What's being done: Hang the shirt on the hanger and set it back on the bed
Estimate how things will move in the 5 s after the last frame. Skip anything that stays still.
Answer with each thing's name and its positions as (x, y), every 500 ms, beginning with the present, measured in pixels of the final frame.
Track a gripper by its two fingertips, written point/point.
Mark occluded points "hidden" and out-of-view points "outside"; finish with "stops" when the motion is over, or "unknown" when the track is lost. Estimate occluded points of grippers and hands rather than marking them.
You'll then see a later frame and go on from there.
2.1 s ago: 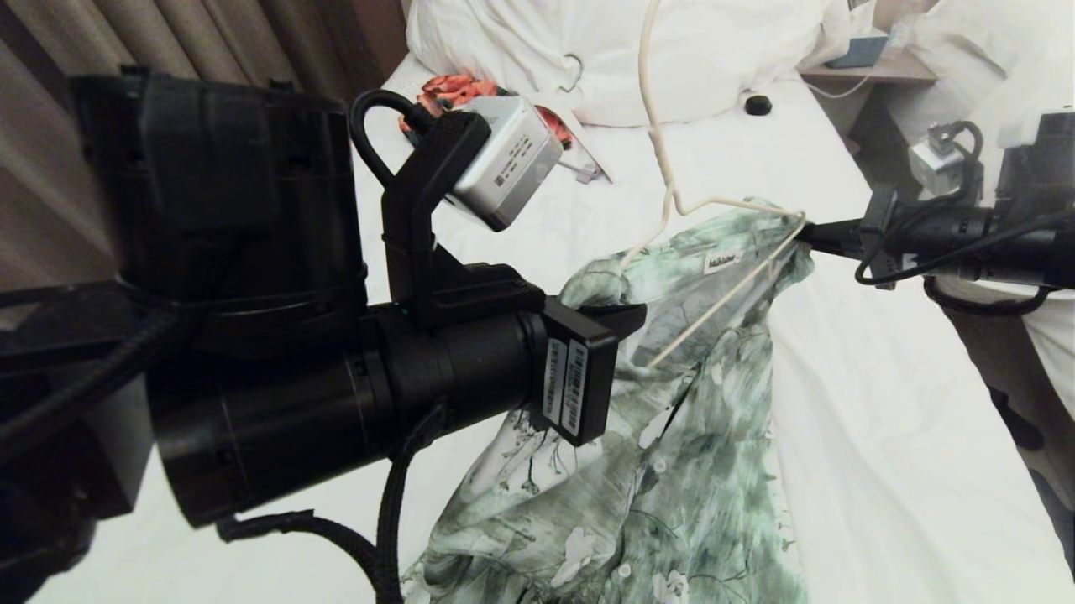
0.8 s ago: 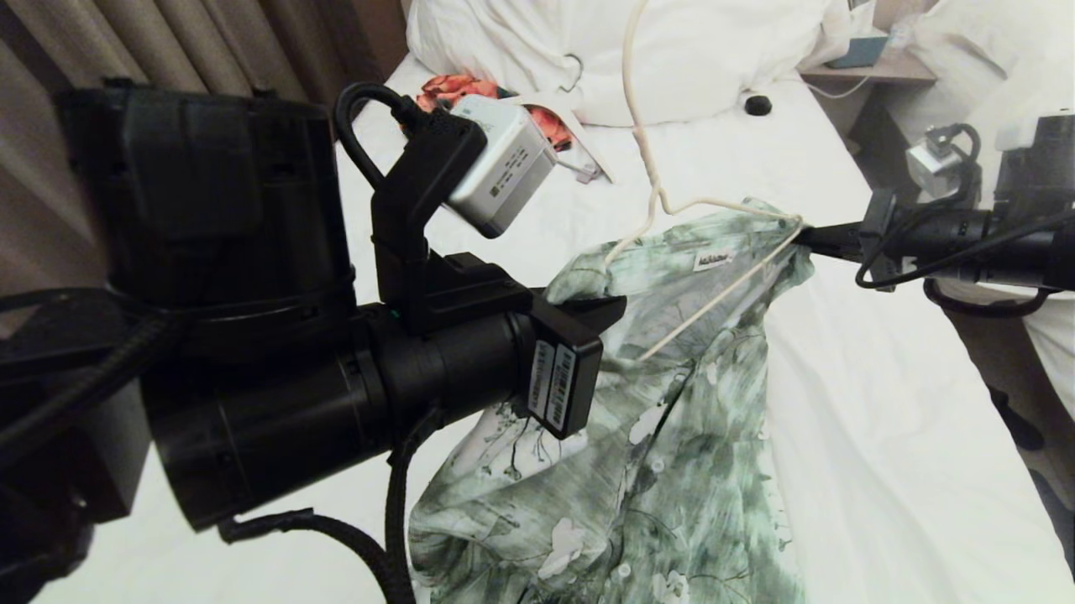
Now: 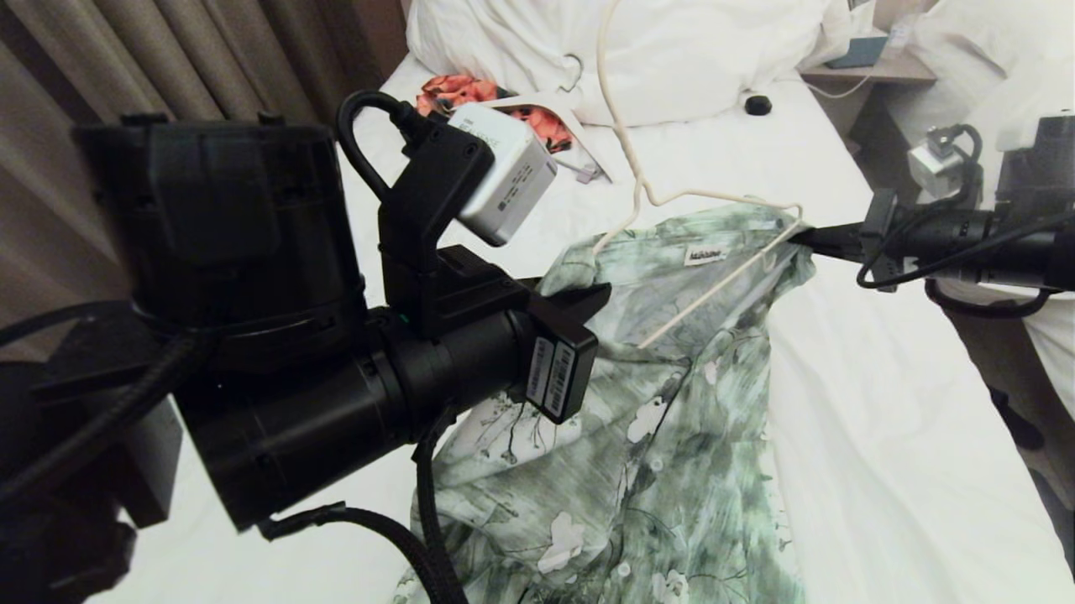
green floral shirt: (625, 445) (625, 443) (629, 443) (629, 443) (630, 441) (633, 438) (640, 435) (638, 433) (635, 433) (633, 422) (639, 419)
cream wire hanger: (665, 237) (664, 237) (669, 243) (671, 239) (673, 234) (675, 233) (679, 235) (684, 240) (684, 240) (678, 224) (682, 220)
robot's left gripper: (596, 291)/(604, 296) (595, 289)/(603, 295) (598, 296)/(606, 302) (606, 305)/(613, 310) (605, 286)/(613, 291) (608, 289)/(616, 294) (610, 292)/(618, 297) (612, 296)/(619, 301) (611, 294)/(619, 300) (598, 275)/(605, 281) (601, 269)/(609, 274)
robot's right gripper: (798, 240)/(798, 241) (797, 247)/(798, 248) (812, 243)/(812, 244) (810, 235)/(811, 236) (800, 236)/(800, 237) (798, 222)/(799, 223) (806, 214)/(806, 215) (815, 215)/(816, 216) (817, 213)/(818, 214) (820, 215)/(820, 216) (802, 204)/(803, 205)

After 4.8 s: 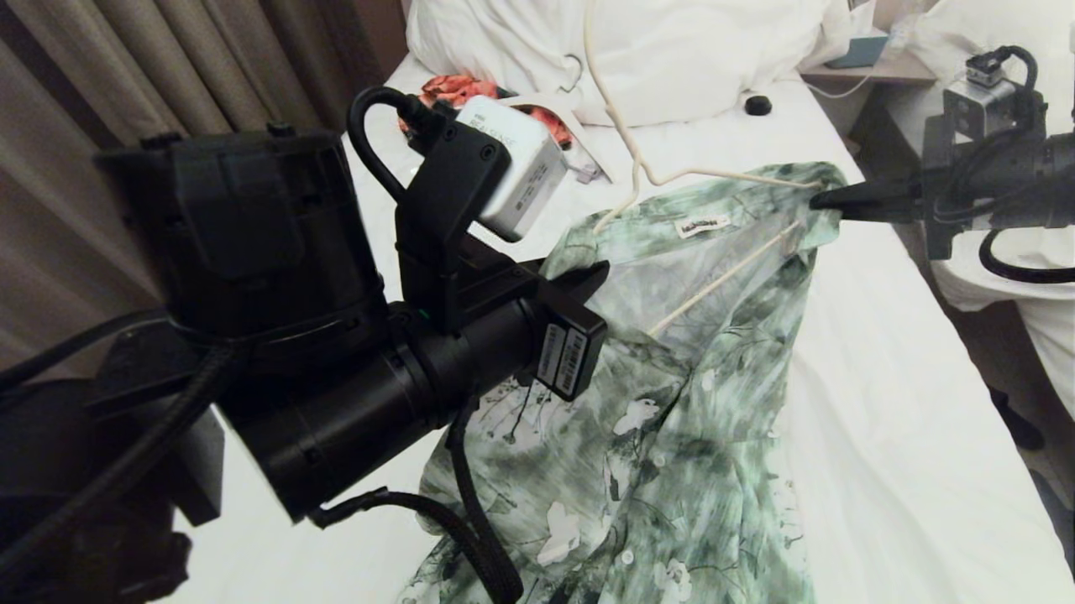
green floral shirt: (632, 416) (651, 422) (672, 427) (694, 418) (710, 404) (723, 389) (728, 372) (720, 364) (707, 369) (719, 373) (735, 383)
cream wire hanger: (675, 215) (692, 228) (710, 238) (730, 224) (748, 196) (758, 175) (751, 157) (735, 135) (726, 120) (747, 137) (767, 161)
robot's left gripper: (595, 268)/(603, 273) (620, 278)/(628, 283) (652, 305)/(661, 311) (681, 310)/(691, 316) (703, 277)/(713, 281) (725, 258)/(736, 261) (726, 251)/(736, 253) (715, 226)/(725, 228) (707, 198)/(718, 199) (743, 245)/(754, 247) (754, 260)/(765, 262)
robot's right gripper: (812, 209)/(812, 210) (797, 193)/(797, 195) (794, 190)/(795, 191) (776, 187)/(777, 188) (816, 179)/(816, 180) (840, 186)/(840, 187) (849, 257)/(849, 258) (851, 245)/(848, 269) (929, 149)/(904, 216) (861, 94)/(861, 95) (907, 63)/(911, 69)

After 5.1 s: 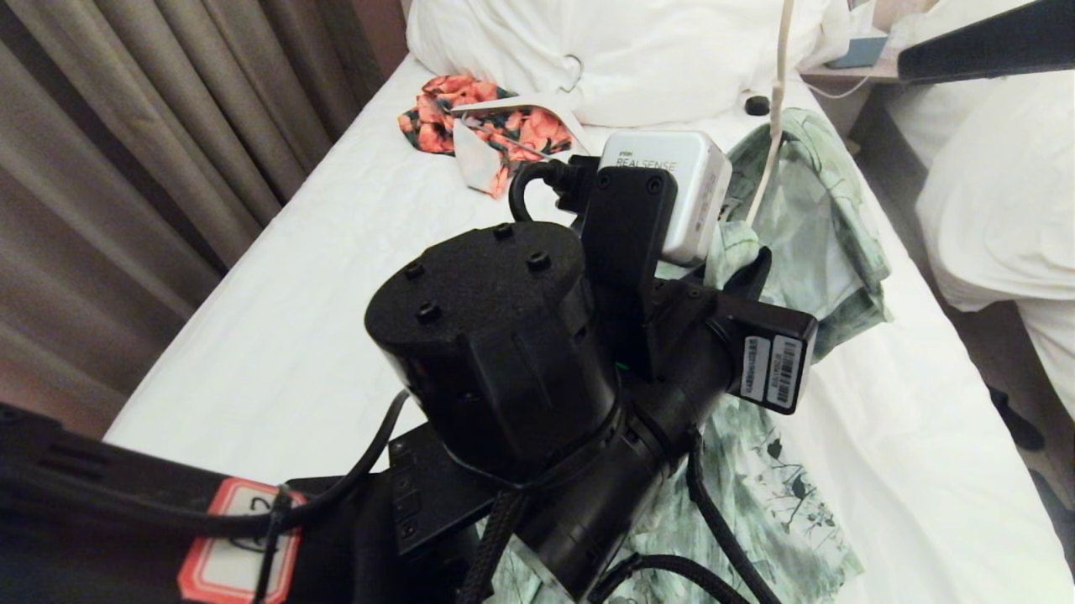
green floral shirt: (739, 386) (739, 386) (746, 389) (755, 389) (747, 393) (747, 393) (728, 391) (711, 389) (700, 389) (688, 386) (681, 381)
cream wire hanger: (773, 168) (773, 166) (787, 168) (802, 168) (810, 171) (811, 173) (808, 170) (804, 166) (797, 159) (803, 145) (811, 136)
robot's left gripper: (754, 260)/(765, 262) (754, 259)/(766, 261) (764, 260)/(776, 262) (779, 267)/(792, 270) (777, 267)/(790, 270) (771, 268)/(793, 273) (724, 262)/(840, 292) (674, 218)/(829, 252) (650, 187)/(827, 218) (628, 150)/(764, 161) (660, 129)/(663, 129)
robot's right gripper: (901, 68)/(910, 73) (803, 77)/(837, 61) (729, 127)/(786, 88) (732, 105)/(737, 101) (736, 116)/(741, 111) (744, 113)/(750, 109) (750, 97)/(757, 93) (758, 59)/(764, 57) (771, 41)/(777, 40) (801, 29)/(808, 27) (811, 22)/(818, 21)

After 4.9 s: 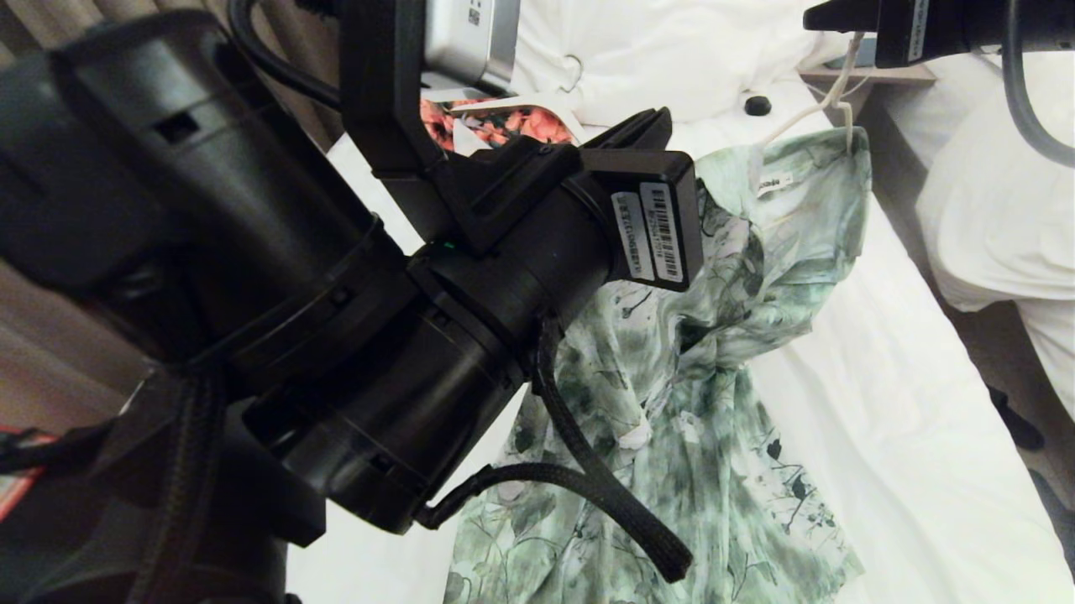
green floral shirt: (680, 383) (685, 373) (704, 376) (722, 366) (738, 346) (752, 327) (772, 300) (772, 292) (766, 294) stops
cream wire hanger: (810, 138) (822, 128) (829, 136) (838, 138) (848, 131) (867, 113) (891, 95) (896, 106) (889, 121) (881, 124) (878, 123)
robot's left gripper: (663, 130)/(668, 130) (642, 119)/(644, 119) (522, 64)/(525, 64) (475, 106)/(477, 106) (463, 99)/(465, 99) (469, 106)/(471, 106) (500, 131)/(502, 132) (577, 204)/(579, 205) (644, 262)/(646, 263) (616, 266)/(669, 287) (597, 261)/(670, 292)
robot's right gripper: (810, 22)/(817, 21) (824, 12)/(831, 11) (829, 29)/(836, 27) (846, 28)/(853, 26) (855, 22)/(862, 19) (870, 10)/(877, 7) outside outside (896, 20)/(904, 18) (888, 26)/(896, 24) (887, 23)/(894, 22)

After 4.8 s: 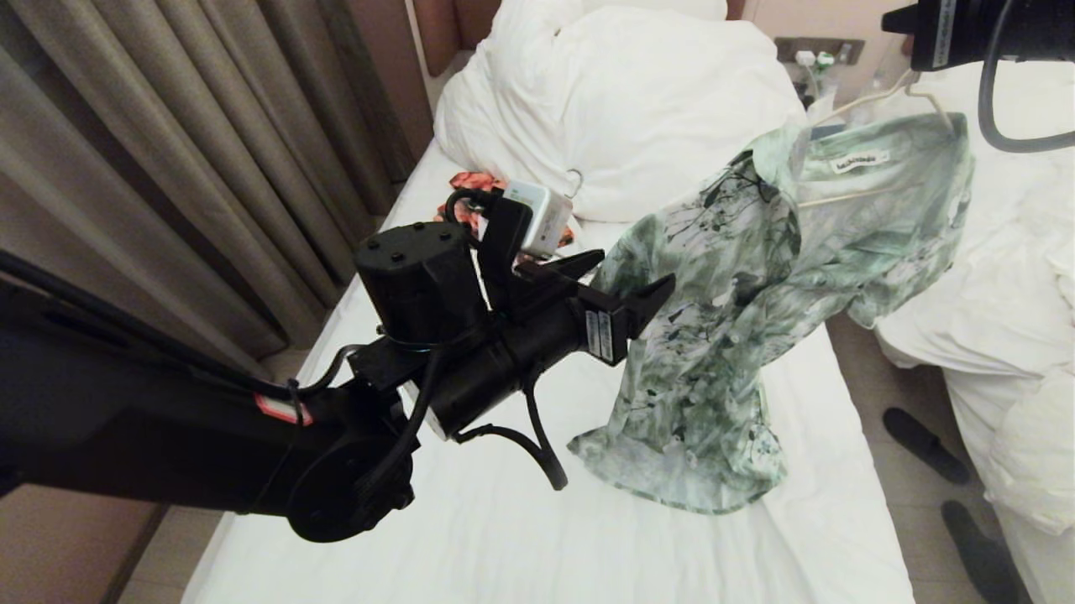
green floral shirt: (761, 295) (760, 293) (759, 292) (757, 292) (756, 292) (761, 290) (765, 287) (767, 283) (755, 280) (754, 278) (760, 266)
cream wire hanger: (878, 124) (877, 122) (875, 120) (878, 118) (880, 116) (884, 114) (887, 112) (884, 107) (858, 102) (849, 99) (858, 83)
robot's left gripper: (603, 259)/(672, 287) (596, 247)/(670, 272) (633, 265)/(636, 266) (626, 268)/(627, 269) (614, 264)/(616, 264) (608, 255)/(618, 258) (562, 232)/(618, 252) (452, 187)/(462, 190) (386, 174)/(387, 174) (362, 156)/(363, 156) (365, 152)/(366, 152)
robot's right gripper: (888, 24)/(895, 22) (882, 21)/(889, 19) (887, 15)/(894, 13) (896, 15)/(903, 14) (906, 13)/(913, 11) (907, 14)/(914, 12) (916, 10)/(923, 8) (914, 9)/(921, 7) (873, 13)/(880, 12) outside outside

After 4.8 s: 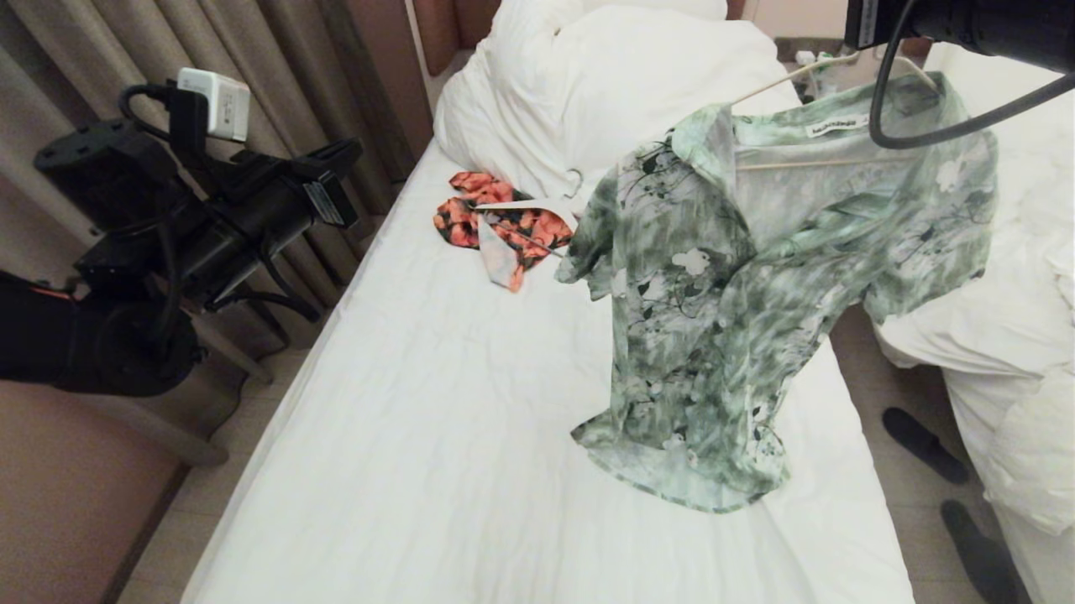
green floral shirt: (759, 268) (761, 262) (763, 255) (764, 249) (758, 260) (751, 270) (742, 280) (718, 291) (705, 295) stops
cream wire hanger: (853, 87) (864, 76) (875, 64) (884, 55) (866, 72) (849, 89) (820, 108) (773, 132) (749, 142) stops
robot's left gripper: (365, 153)/(366, 153) (368, 152)/(369, 152) (373, 152)/(374, 152) (391, 150)/(393, 150) (483, 177)/(484, 177) (536, 219)/(573, 231) (583, 229)/(658, 250) (623, 244)/(724, 264) (616, 246)/(717, 264) (604, 250)/(701, 272) (598, 241)/(696, 262)
robot's right gripper: outside outside outside outside outside outside (824, 1)/outside (762, 30)/(769, 28) (740, 42)/(747, 40) (742, 37)/(749, 35) (733, 38)/(740, 37)

